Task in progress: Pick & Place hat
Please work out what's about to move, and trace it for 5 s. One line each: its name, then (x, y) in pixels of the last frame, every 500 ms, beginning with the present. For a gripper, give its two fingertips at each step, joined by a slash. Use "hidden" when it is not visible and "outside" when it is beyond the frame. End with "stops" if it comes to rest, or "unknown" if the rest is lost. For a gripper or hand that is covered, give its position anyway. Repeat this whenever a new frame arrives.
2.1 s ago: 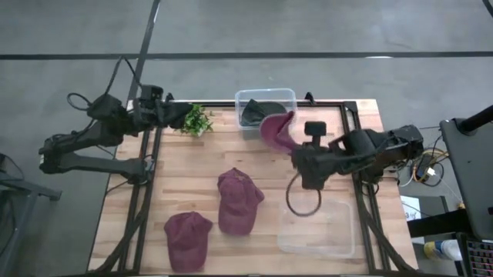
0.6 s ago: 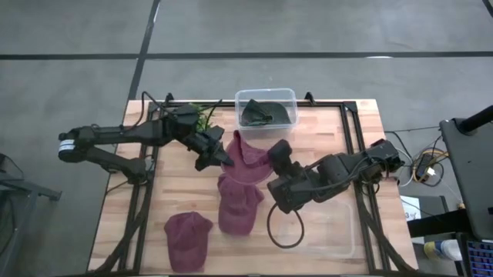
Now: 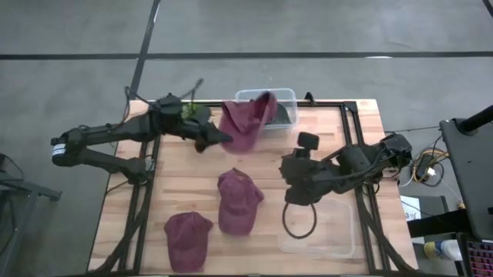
maroon baseball cap: (246, 122) (224, 81) (189, 40) (195, 42) (203, 43) (223, 48) (266, 90) (291, 153) (307, 204) (312, 231) (311, 234)
robot's left gripper: (233, 141)/(233, 141) (222, 101)/(222, 101) (202, 68)/(202, 68) (205, 65)/(205, 65) (222, 68)/(222, 68) (224, 74)/(219, 74) (221, 102)/(215, 105) (195, 91)/(188, 95) (189, 88)/(181, 91) (195, 85)/(188, 88) (202, 81)/(196, 83)
robot's right gripper: (280, 166)/(282, 156) (270, 146)/(280, 135) (248, 109)/(263, 99) (224, 86)/(237, 73) (230, 70)/(236, 64) (258, 63)/(258, 63) (305, 94)/(305, 94) (324, 146)/(324, 146) (336, 194)/(336, 194) (338, 230)/(338, 230) (334, 229)/(334, 229)

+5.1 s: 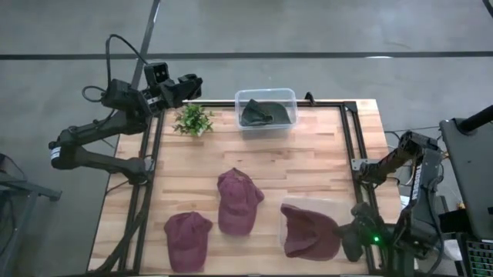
maroon baseball cap: (239, 202) (239, 202) (239, 202) (239, 202) (239, 202) (239, 202) (239, 202) (239, 199) (239, 196) (239, 191) (242, 177)
robot's left gripper: (202, 80)/(196, 83) (201, 79)/(196, 81) (206, 82)/(201, 83) (227, 115)/(227, 116) (226, 115)/(226, 116) (225, 119)/(224, 119) (224, 119)/(223, 119) (224, 121)/(223, 122) (224, 120)/(223, 121) (223, 117)/(222, 118) (223, 116)/(222, 117)
robot's right gripper: (332, 230)/(333, 230) (329, 231)/(333, 228) (339, 224)/(345, 218) (312, 210)/(315, 202) (267, 227)/(268, 218) (235, 237)/(237, 227) (231, 253)/(232, 238) (233, 245)/(233, 231) (232, 232)/(231, 220) (232, 229)/(231, 218) (237, 201)/(237, 200)

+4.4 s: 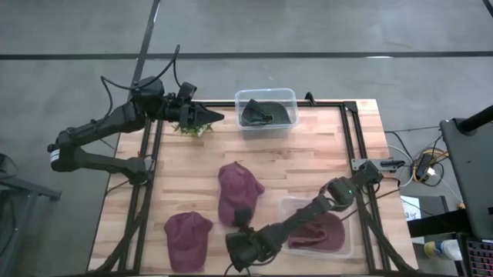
maroon baseball cap: (239, 194) (241, 180) (243, 172) (243, 172) (243, 171) (243, 170) (243, 170) (242, 171) (241, 170) (270, 133) (293, 108)
robot's left gripper: (223, 117)/(222, 118) (223, 117)/(222, 117) (219, 110)/(218, 111) (211, 109)/(209, 110) (211, 113)/(208, 113) (210, 115)/(207, 116) (210, 117)/(208, 117) (211, 116)/(208, 116) (204, 109)/(200, 110) (203, 102)/(199, 104) (199, 90)/(195, 92)
robot's right gripper: (232, 233)/(231, 222) (234, 205)/(234, 200) (235, 198)/(235, 198) (226, 213)/(227, 212) (225, 224)/(229, 210) (229, 213)/(233, 197) (236, 191)/(239, 180) (239, 181)/(239, 181) (251, 167)/(251, 167) (295, 142)/(295, 142) (330, 116)/(330, 116)

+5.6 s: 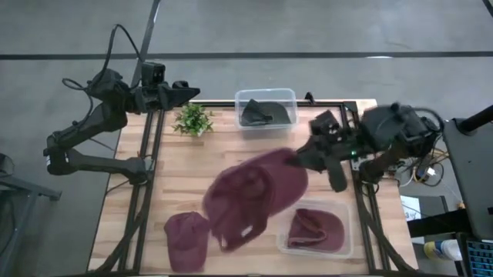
maroon baseball cap: (253, 196) (289, 60) (369, 42) (433, 27) hidden hidden hidden (348, 17) (291, 71) (299, 141) (309, 167)
robot's left gripper: (199, 91)/(195, 91) (198, 84)/(194, 85) (198, 80)/(194, 80) (200, 77)/(196, 77) (199, 73)/(196, 73) (198, 72)/(195, 72) (199, 71)/(196, 71) (199, 71)/(196, 71) (200, 72)/(196, 71) (206, 73)/(204, 73) (216, 76)/(214, 76)
robot's right gripper: (285, 162)/(285, 161) (359, 61)/(358, 61) outside outside outside outside outside outside (327, 45)/(327, 45) (321, 116)/(321, 116) (340, 142)/(340, 142)

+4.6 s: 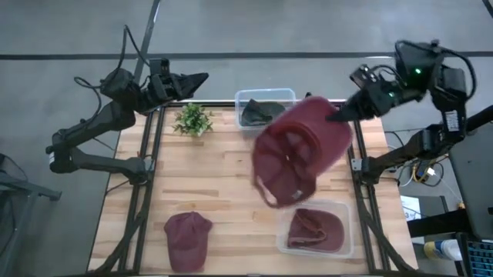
maroon baseball cap: (300, 151) (310, 170) (290, 127) (281, 107) (279, 95) (278, 90) (266, 94) (252, 100) (241, 103) (240, 99) (244, 94)
robot's left gripper: (208, 74)/(205, 74) (217, 78)/(216, 77) (232, 118)/(232, 118) (233, 117)/(234, 117) (233, 111)/(233, 111) (237, 109)/(237, 108) (246, 102)/(245, 101) (252, 96)/(251, 94) (241, 114)/(242, 112) (229, 104)/(230, 103) (216, 100)/(217, 98)
robot's right gripper: (325, 120)/(325, 120) (340, 144)/(340, 144) (323, 116)/(323, 116) (319, 92)/(319, 92) (315, 88)/(315, 88) (314, 85)/(314, 85) (296, 90)/(296, 90) (266, 97)/(266, 97) (262, 95)/(262, 95) (263, 95)/(263, 95) (272, 88)/(273, 87)

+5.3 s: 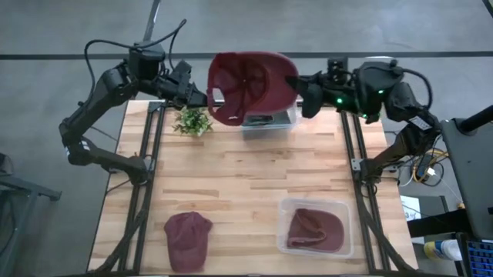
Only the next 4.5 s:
maroon baseball cap: (250, 86) (260, 72) (258, 65) (247, 61) (228, 57) (220, 39) (219, 32) (229, 41) (267, 104) (310, 135)
robot's left gripper: (213, 105)/(214, 103) (210, 100)/(211, 98) (207, 75)/(207, 74) (218, 67)/(217, 66) (226, 56)/(225, 55) (213, 45)/(210, 43) (195, 29)/(189, 29) (156, 28)/(146, 31) (169, 30)/(160, 32) (196, 32)/(190, 34)
robot's right gripper: (286, 78)/(286, 78) (296, 67)/(296, 67) (297, 61)/(297, 61) (282, 60)/(282, 60) (250, 58)/(250, 57) (249, 42)/(249, 42) (250, 32)/(250, 32) (261, 34)/(261, 34) (291, 86)/(291, 86) (335, 113)/(335, 113)

